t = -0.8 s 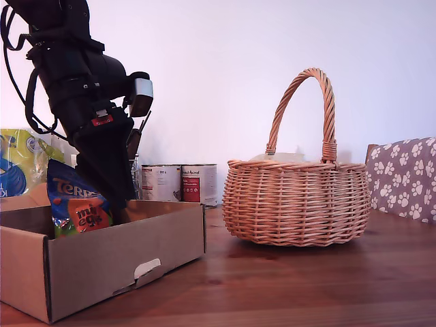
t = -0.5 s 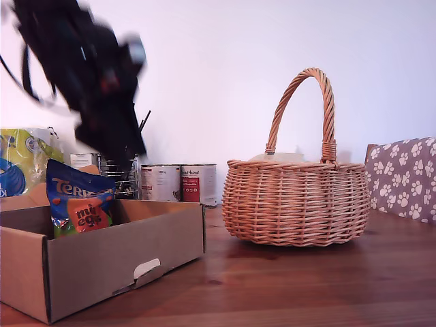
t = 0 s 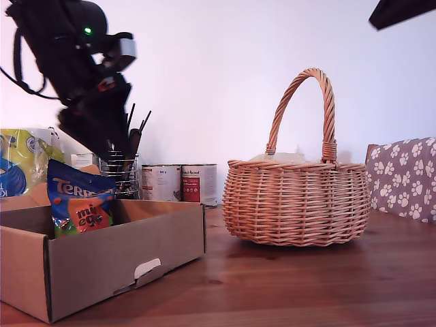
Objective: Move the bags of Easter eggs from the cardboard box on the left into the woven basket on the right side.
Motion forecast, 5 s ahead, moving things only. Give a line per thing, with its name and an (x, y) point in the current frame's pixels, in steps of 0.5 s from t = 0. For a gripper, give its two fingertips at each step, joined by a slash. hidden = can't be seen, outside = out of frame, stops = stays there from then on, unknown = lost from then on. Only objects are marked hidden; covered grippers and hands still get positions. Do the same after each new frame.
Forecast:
blue bag of mini eggs: (81, 204) (81, 204) (81, 204) (83, 203) (87, 201) (91, 204) (111, 180) (141, 119) (202, 68) (268, 133) (275, 151)
open cardboard box: (92, 242) (92, 242) (92, 242) (92, 242) (92, 242) (95, 241) (99, 240) stops
left gripper: (111, 161)/(131, 157) (77, 157)/(101, 153) (51, 160)/(78, 155) (66, 188)/(96, 179) (90, 202)/(119, 196) (93, 219)/(113, 219) (116, 194)/(121, 198) (143, 126)/(150, 128) (200, 66)/(207, 67) (261, 87)/(269, 86) (265, 105)/(275, 101)
right gripper: (369, 21)/(377, 31) (356, 41)/(365, 50) (347, 57)/(355, 65) (346, 57)/(355, 65) (346, 57)/(355, 65) (346, 57)/(355, 65) (347, 56)/(356, 65) (349, 56)/(358, 64) (371, 26)/(379, 35) outside outside

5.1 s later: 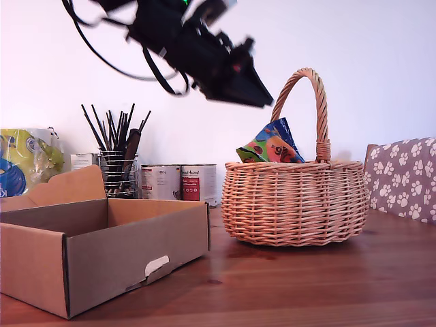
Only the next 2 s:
left gripper: (264, 107)/(274, 104) (178, 61)/(184, 56) (90, 61)/(94, 57) (16, 37)/(20, 32) outside
right gripper: outside outside (406, 7)/(411, 15) (417, 2)/(422, 10) (432, 2)/(435, 10)

